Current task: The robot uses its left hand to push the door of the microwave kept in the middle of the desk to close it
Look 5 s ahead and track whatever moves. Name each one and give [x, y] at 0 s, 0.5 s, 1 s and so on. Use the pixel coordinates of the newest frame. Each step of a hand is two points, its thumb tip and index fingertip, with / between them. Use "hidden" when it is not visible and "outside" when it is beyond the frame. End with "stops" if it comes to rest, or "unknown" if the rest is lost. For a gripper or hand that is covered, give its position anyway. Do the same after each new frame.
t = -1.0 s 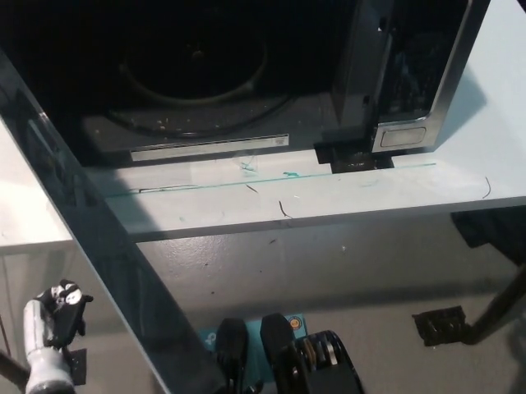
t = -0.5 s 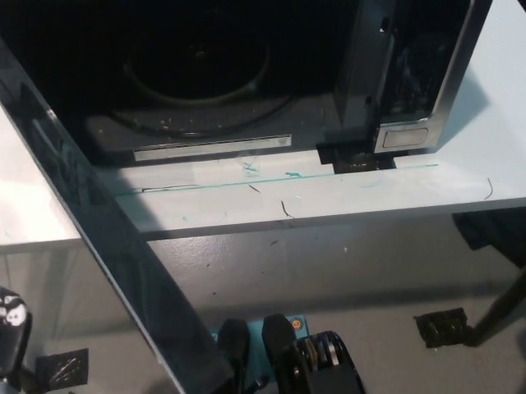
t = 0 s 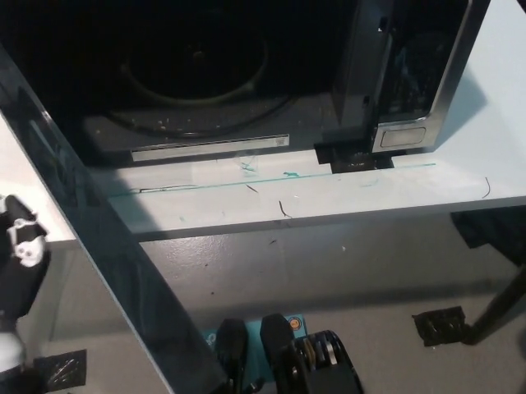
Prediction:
microwave door: [102, 231] [171, 213] [184, 131] [189, 92] [184, 85] [189, 87] stops
left robot hand: [12, 199]/[12, 240] [89, 151]/[81, 190] [172, 74]/[155, 108] [218, 35]/[196, 67] [196, 28]/[172, 64] [82, 122]/[77, 158] [45, 199]/[41, 223] [52, 246]/[47, 264] [56, 273]/[51, 291] [61, 269]/[54, 288] [65, 270]/[58, 290]

